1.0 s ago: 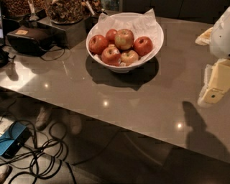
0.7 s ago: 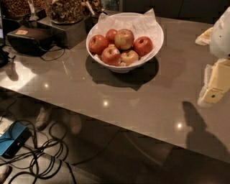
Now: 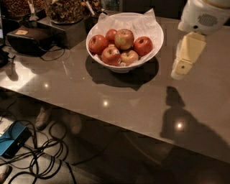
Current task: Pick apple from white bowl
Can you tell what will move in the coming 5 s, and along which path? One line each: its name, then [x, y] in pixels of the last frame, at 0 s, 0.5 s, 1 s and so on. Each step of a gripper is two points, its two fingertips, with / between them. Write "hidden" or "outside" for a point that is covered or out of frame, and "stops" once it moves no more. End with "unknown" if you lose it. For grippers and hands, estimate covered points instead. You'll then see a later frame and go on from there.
robot gripper with yellow fingers: [176, 77]/[179, 28] [162, 68]/[165, 21] [153, 60]/[157, 17] [141, 51]/[147, 13] [131, 45]/[138, 10] [123, 42]/[131, 9] [119, 39]/[127, 8] [118, 38]/[126, 9] [119, 40]/[126, 11] [120, 41]/[126, 12] [119, 42]/[126, 14]

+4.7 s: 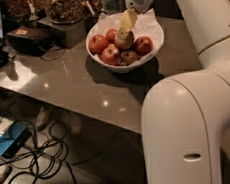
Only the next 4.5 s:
red-green apple: [124, 39] [124, 39] [124, 39] [124, 39] [124, 39] [124, 39] [124, 39] [125, 36] [126, 33] [127, 31]
robot gripper with yellow fingers: [120, 41]/[126, 13] [119, 42]/[126, 15] [120, 43]/[126, 17] [121, 45]/[127, 18] [122, 46]/[127, 22] [122, 48]/[127, 27] [123, 49]/[126, 32] [123, 46]/[127, 29] [124, 44]/[128, 26] [124, 42]/[129, 24]

